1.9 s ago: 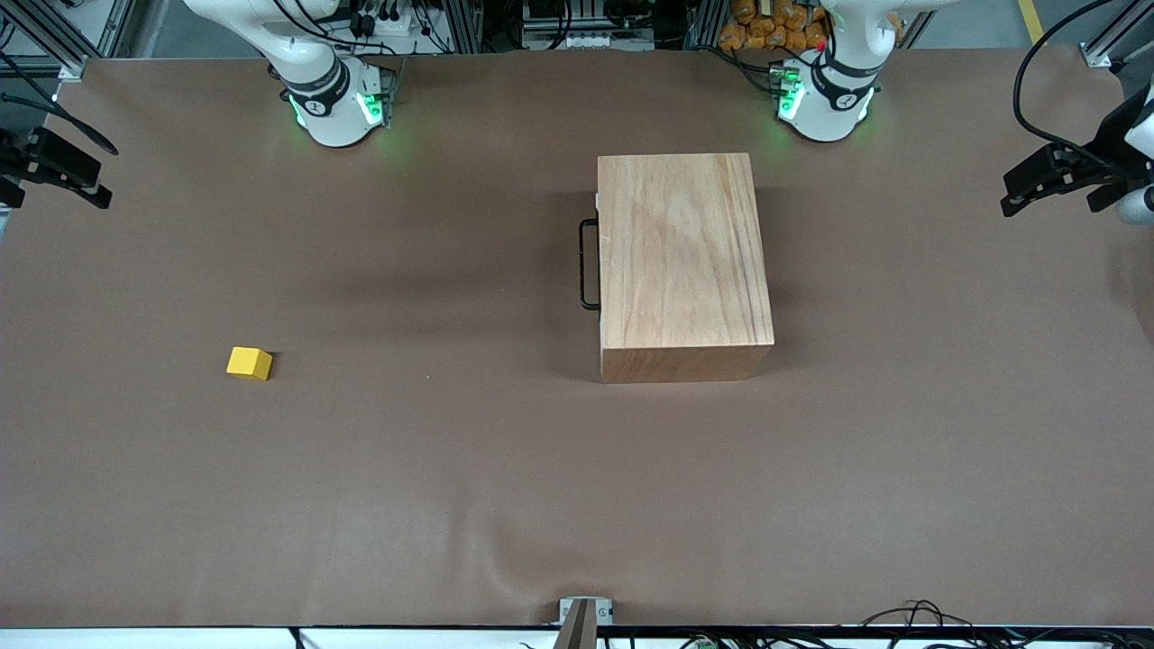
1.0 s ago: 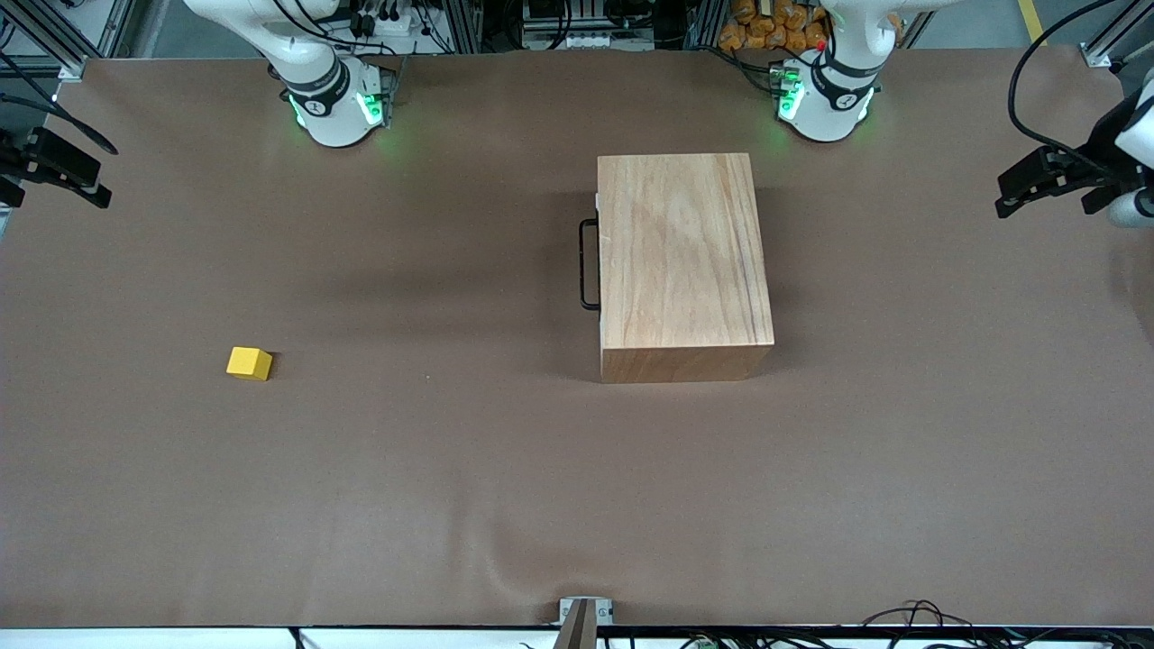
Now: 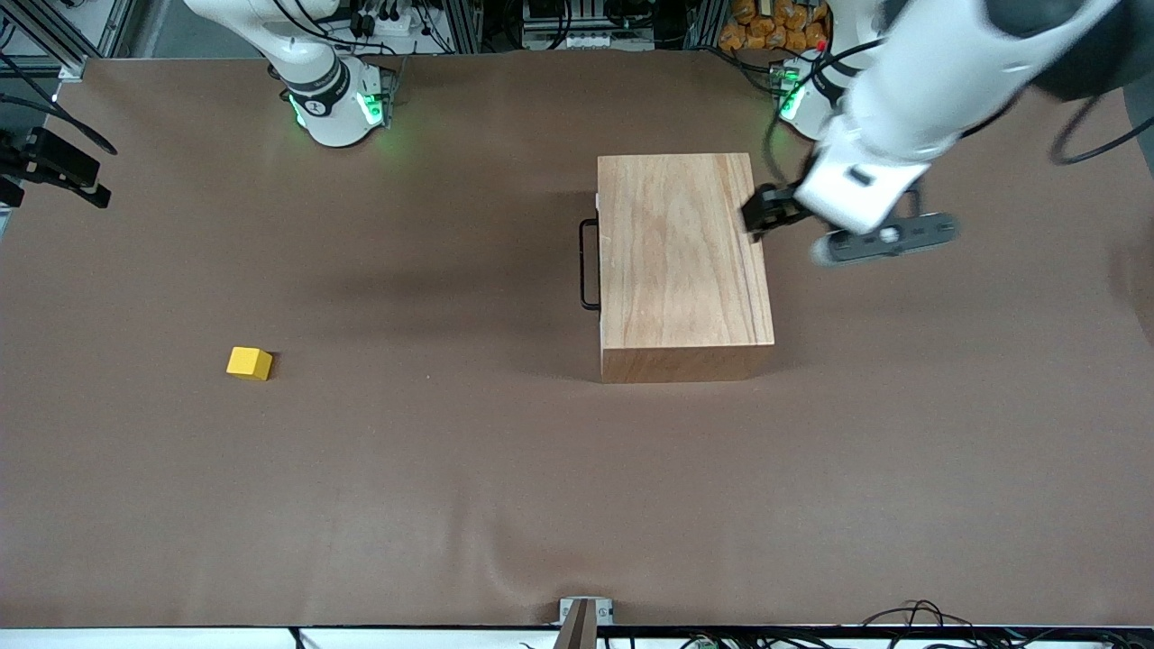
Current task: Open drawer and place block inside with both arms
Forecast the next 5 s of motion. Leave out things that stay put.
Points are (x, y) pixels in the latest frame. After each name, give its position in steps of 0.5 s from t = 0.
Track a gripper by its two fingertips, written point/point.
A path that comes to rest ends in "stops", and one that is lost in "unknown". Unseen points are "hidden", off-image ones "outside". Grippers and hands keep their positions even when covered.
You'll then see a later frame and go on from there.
robot's left gripper: (753, 235)/(823, 223) (599, 260)/(662, 245) (542, 254)/(600, 238) (518, 255)/(572, 239) (522, 265)/(573, 250) (544, 272)/(592, 256) (546, 272)/(594, 257) (540, 275)/(587, 262) (534, 271)/(581, 259) (533, 273)/(580, 261) (522, 276)/(570, 266)

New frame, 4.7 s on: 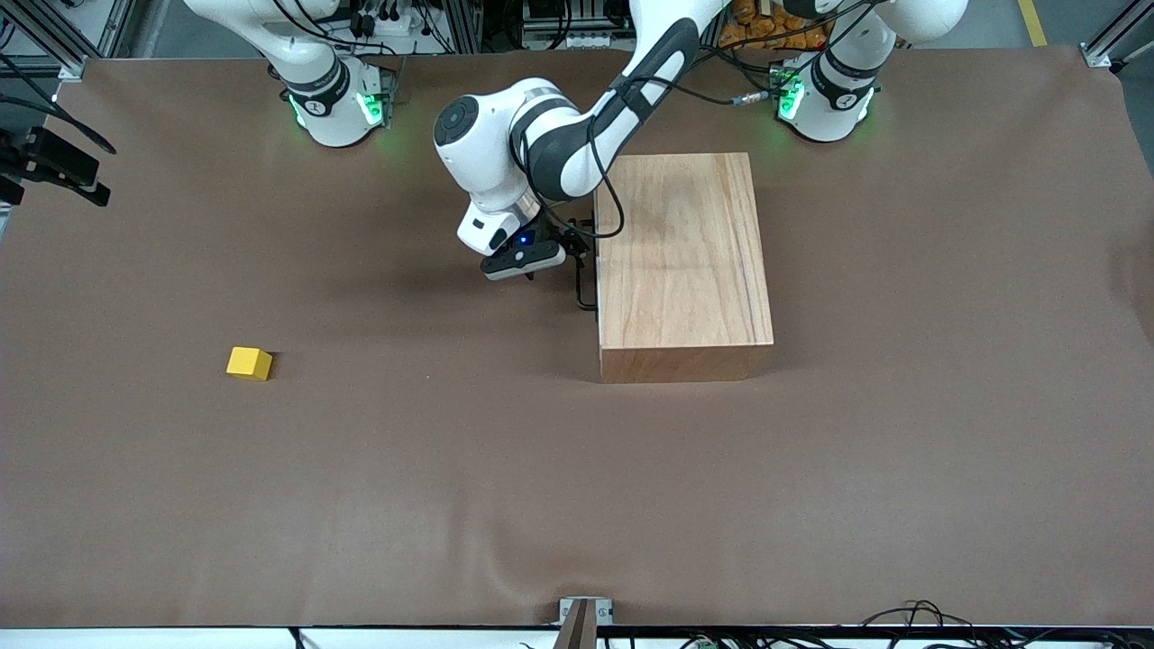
wooden drawer with black handle: (665, 263) (656, 264) (646, 265) (636, 265) (625, 265) (614, 265) (607, 266) stops
robot's left gripper: (531, 274)/(578, 263) (517, 276)/(565, 266) (505, 274)/(553, 265) (501, 274)/(549, 265) (491, 273)/(540, 265) (476, 268)/(525, 261) (468, 268)/(518, 262) (461, 268)/(511, 263) (458, 269)/(509, 263) (455, 268)/(509, 261) (533, 257)/(597, 243)
robot's right gripper: (23, 197)/(104, 198) (23, 197)/(104, 198) (23, 197)/(104, 198) (23, 197)/(104, 198) (24, 197)/(105, 199) (24, 198)/(105, 199) (24, 198)/(105, 199) (20, 197)/(102, 199) (19, 197)/(100, 199) (19, 198)/(100, 200) (44, 230)/(118, 235)

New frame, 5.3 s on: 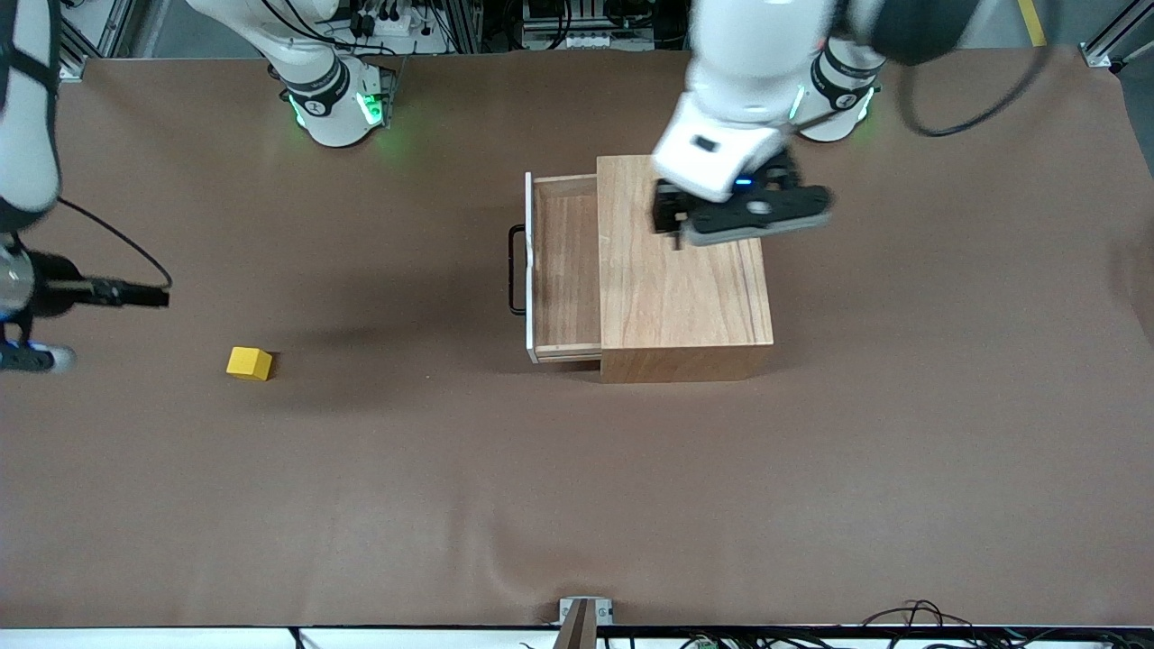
yellow block: (249, 364) (249, 364) (249, 364) (254, 362) (296, 345) (413, 296) (564, 243) (571, 266) (568, 278) stops
robot's left gripper: (677, 243)/(752, 231) (859, 232)/(936, 226) (942, 229)/(1015, 224) (982, 230)/(1059, 223) (1016, 235)/(1092, 227) (998, 232)/(1074, 226) (998, 221)/(1074, 215) (992, 224)/(1067, 219) (993, 231)/(1069, 227) (990, 234)/(1066, 229) (987, 240)/(1062, 235)
robot's right gripper: (102, 295)/(164, 300) (179, 357)/(230, 358) (208, 357)/(253, 361) (228, 360)/(264, 362) (258, 345)/(285, 350) (387, 295)/(418, 303) (543, 233)/(575, 238) (550, 250)/(580, 256) (536, 255)/(589, 266) (411, 302)/(467, 326) (227, 299)/(292, 317)

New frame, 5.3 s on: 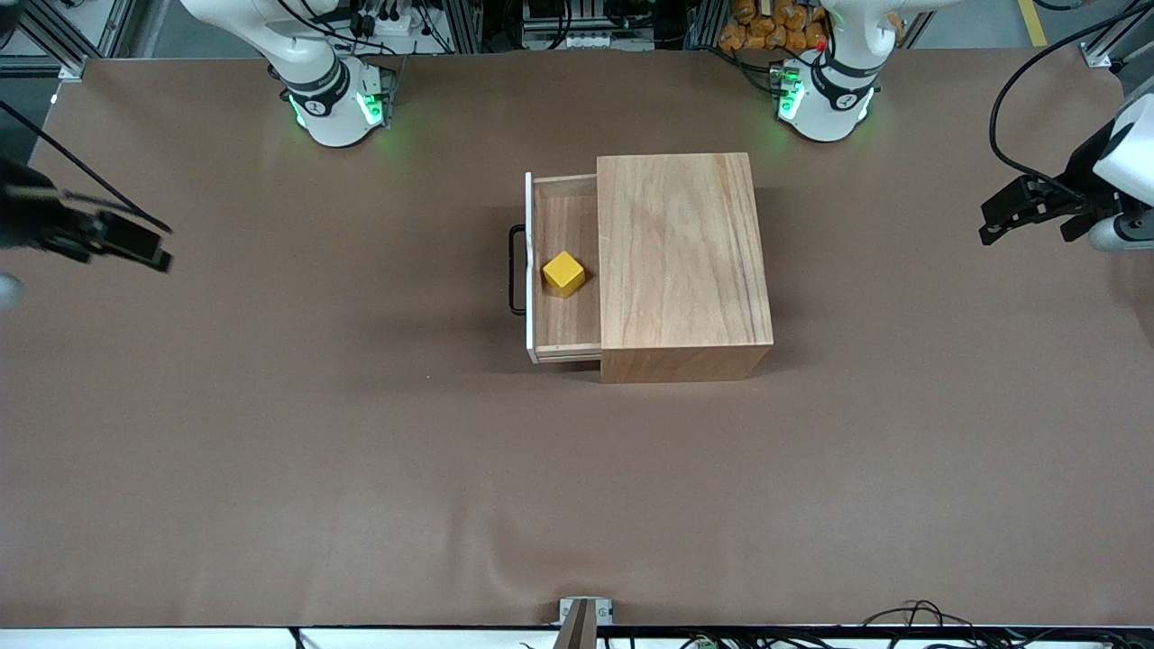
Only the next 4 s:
robot's left gripper: (987, 239)/(1062, 235) (988, 221)/(1064, 217) (971, 206)/(1050, 204) (975, 204)/(1052, 202) (983, 205)/(1060, 202) (984, 203)/(1060, 200) (987, 200)/(1064, 197) stops
robot's right gripper: (93, 255)/(166, 263) (75, 222)/(148, 231) (71, 210)/(145, 212) (57, 211)/(133, 212) stops

